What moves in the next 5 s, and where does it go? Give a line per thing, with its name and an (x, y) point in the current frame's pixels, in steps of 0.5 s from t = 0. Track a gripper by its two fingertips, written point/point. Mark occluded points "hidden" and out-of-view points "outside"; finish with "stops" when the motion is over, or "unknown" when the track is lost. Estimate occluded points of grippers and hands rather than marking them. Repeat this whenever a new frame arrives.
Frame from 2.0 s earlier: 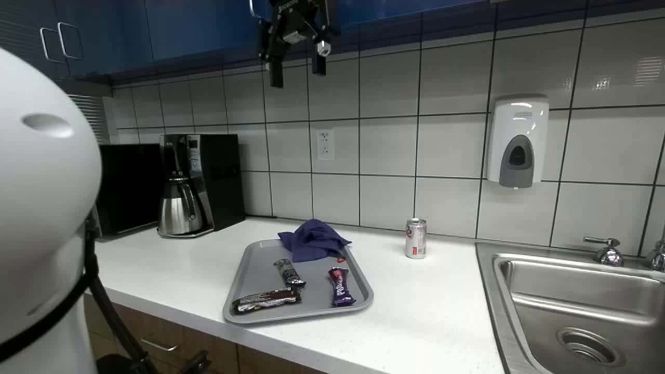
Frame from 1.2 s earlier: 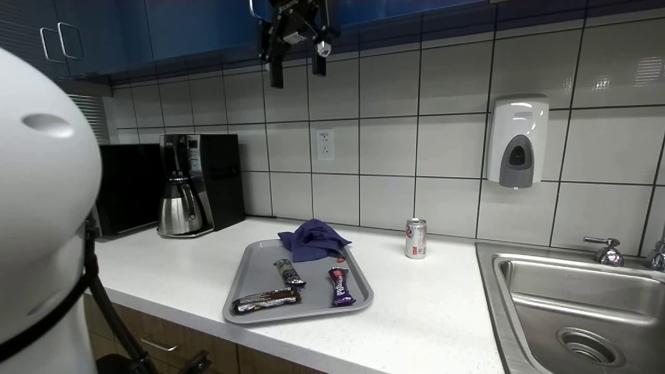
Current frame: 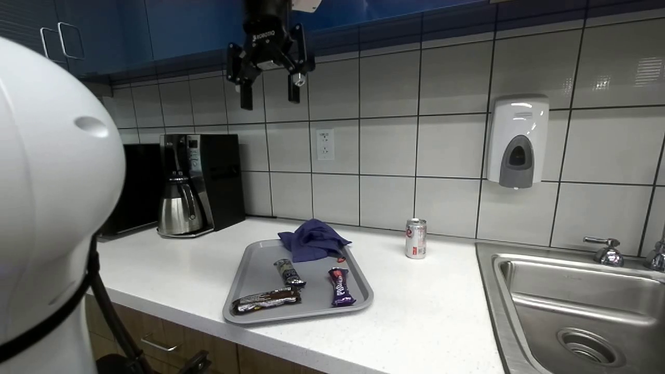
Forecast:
gripper: (296, 103)/(250, 109) (284, 127)/(238, 129) (288, 153)/(241, 154) (288, 172)/(241, 172) (289, 176)/(240, 175) (289, 177)/(240, 176) (289, 177)/(240, 176) (288, 177)/(240, 177) (285, 181)/(239, 182) (296, 201)/(253, 203) (305, 222)/(265, 225)

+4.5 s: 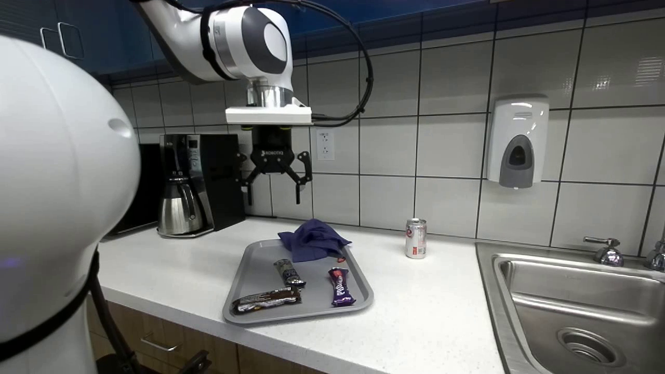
gripper: (297, 203)/(254, 205) (306, 223)/(266, 227) (307, 232)/(269, 238) (299, 240)/(264, 245) (296, 249)/(262, 255) (299, 257)/(265, 263) (302, 262)/(267, 268) (301, 266)/(267, 271) (302, 270)/(268, 276) (297, 272)/(280, 275) (296, 272)/(284, 274)

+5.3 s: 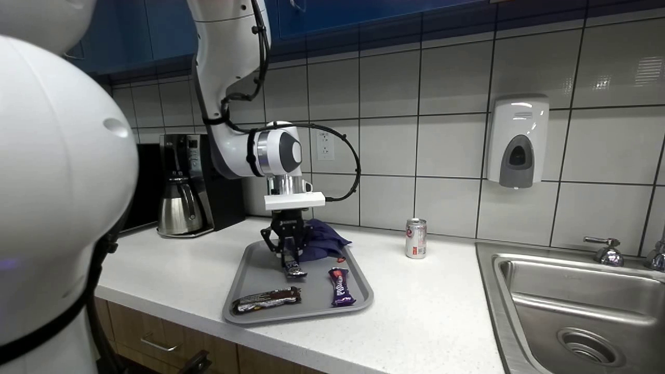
small grey snack bar: (292, 266) (287, 248) (273, 244) (256, 241) (236, 238) (221, 240) (212, 247) (209, 255) (209, 259) (209, 264) (209, 266)
gripper: (296, 264)/(284, 266) (293, 248)/(281, 251) (280, 241)/(269, 244) (263, 240)/(251, 242) (241, 238)/(229, 240) (227, 239)/(215, 242) (219, 247)/(206, 250) (216, 254)/(204, 257) (217, 258)/(204, 260) (218, 260)/(202, 262) (227, 253)/(193, 258)

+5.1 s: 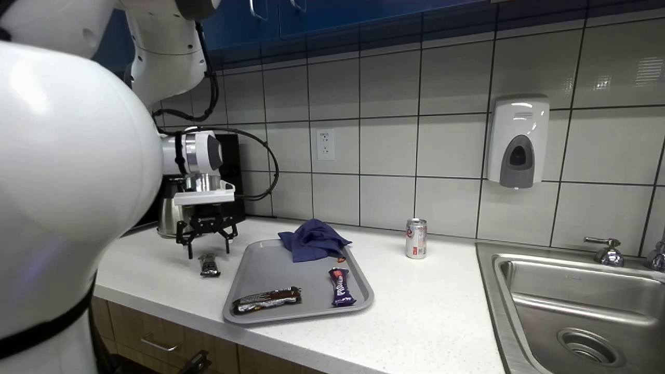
gripper: (227, 252)/(193, 258) (231, 243)/(198, 248) (239, 231)/(206, 237) (252, 229)/(218, 235) (269, 230)/(234, 235) (284, 235)/(247, 237) (304, 241)/(267, 241) (320, 245)/(282, 246) (329, 253)/(291, 255) (335, 258)/(297, 261) (343, 266)/(305, 269)

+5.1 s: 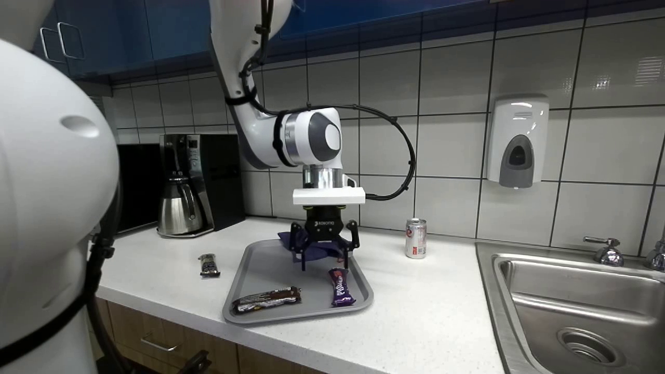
purple protein bar: (341, 287) (341, 287) (341, 287) (339, 286) (337, 286) (338, 283) (340, 267) (346, 262) (364, 265) (384, 270) (393, 282)
gripper: (344, 267)/(306, 270) (350, 274)/(311, 276) (354, 279)/(316, 280) (353, 284)/(320, 284) (343, 287)/(331, 287) (342, 284)/(334, 285) (344, 271)/(336, 271) (349, 263)/(341, 264) (369, 266)/(361, 266) (390, 271)/(381, 271) (399, 284)/(390, 284)

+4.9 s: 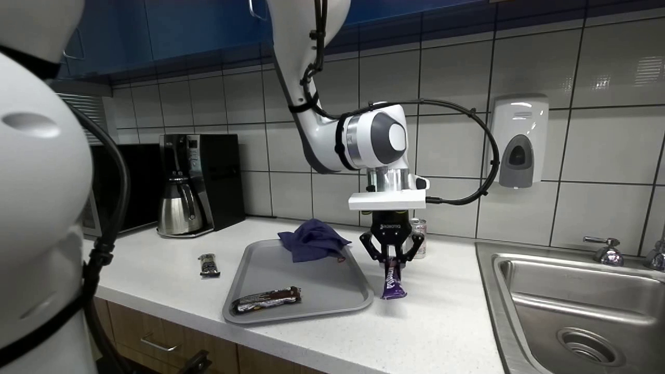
purple protein bar: (393, 278) (394, 290) (396, 295) stops
gripper: (399, 280)/(389, 280) (399, 293)/(390, 292) (403, 296)/(391, 295) (417, 285)/(382, 284) (417, 272)/(377, 271) (398, 260)/(359, 259) (370, 250)/(334, 249) (347, 245)/(314, 244) (331, 249)/(300, 247) (314, 259)/(284, 254) (303, 265)/(274, 259)

